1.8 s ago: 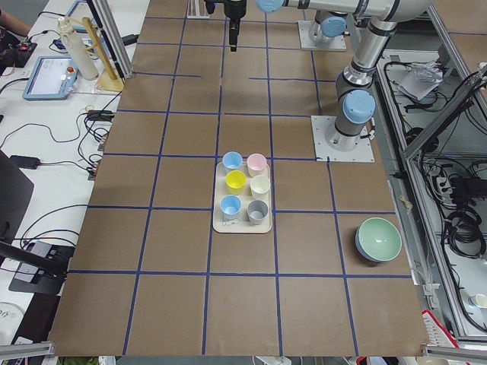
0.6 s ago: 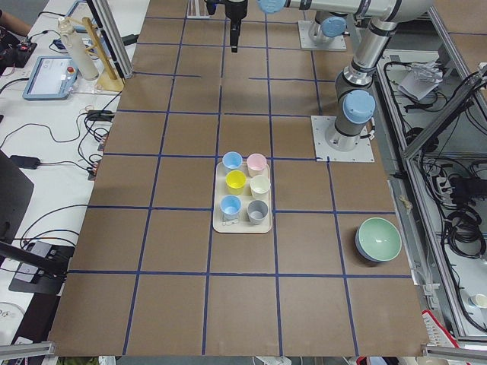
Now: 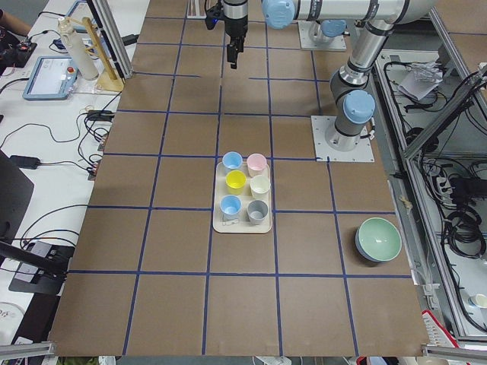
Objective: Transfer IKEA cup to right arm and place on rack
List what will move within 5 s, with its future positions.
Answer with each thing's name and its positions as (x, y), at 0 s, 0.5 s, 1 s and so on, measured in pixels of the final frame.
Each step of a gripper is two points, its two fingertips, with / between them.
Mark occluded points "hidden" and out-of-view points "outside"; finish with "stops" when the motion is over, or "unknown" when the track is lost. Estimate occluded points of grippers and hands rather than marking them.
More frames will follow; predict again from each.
cream plastic cup: (260, 187) (260, 187) (260, 187) (260, 187) (260, 187) (260, 187) (260, 187) (260, 187) (260, 173) (260, 159) (260, 145)
robot's left gripper: (234, 69)/(241, 54) (236, 97)/(247, 81) (237, 128)/(251, 112) (240, 159)/(255, 144) (240, 180)/(257, 166) (239, 193)/(256, 179) (243, 196)/(259, 182) (247, 195)/(258, 185) (252, 191)/(253, 190) (254, 186)/(254, 186) (254, 155)/(254, 155)

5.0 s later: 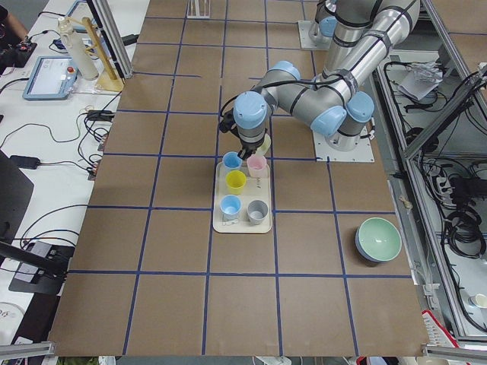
robot's left gripper: (253, 151)/(254, 151) (239, 98)/(240, 97) (234, 46)/(234, 46) (229, 10)/(229, 9) outside outside outside outside outside outside outside

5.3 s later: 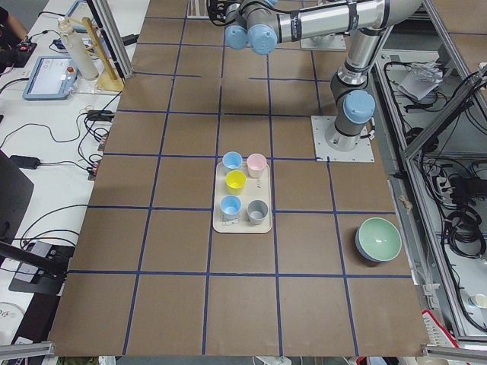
robot's left gripper: (234, 0)/outside (243, 24)/outside (244, 58)/(246, 36) (237, 64)/(237, 47) (231, 63)/(231, 48) (230, 63)/(230, 48) (230, 61)/(230, 46) (230, 62)/(230, 47) (226, 62)/(226, 47) (228, 61)/(228, 46) (231, 63)/(231, 48)

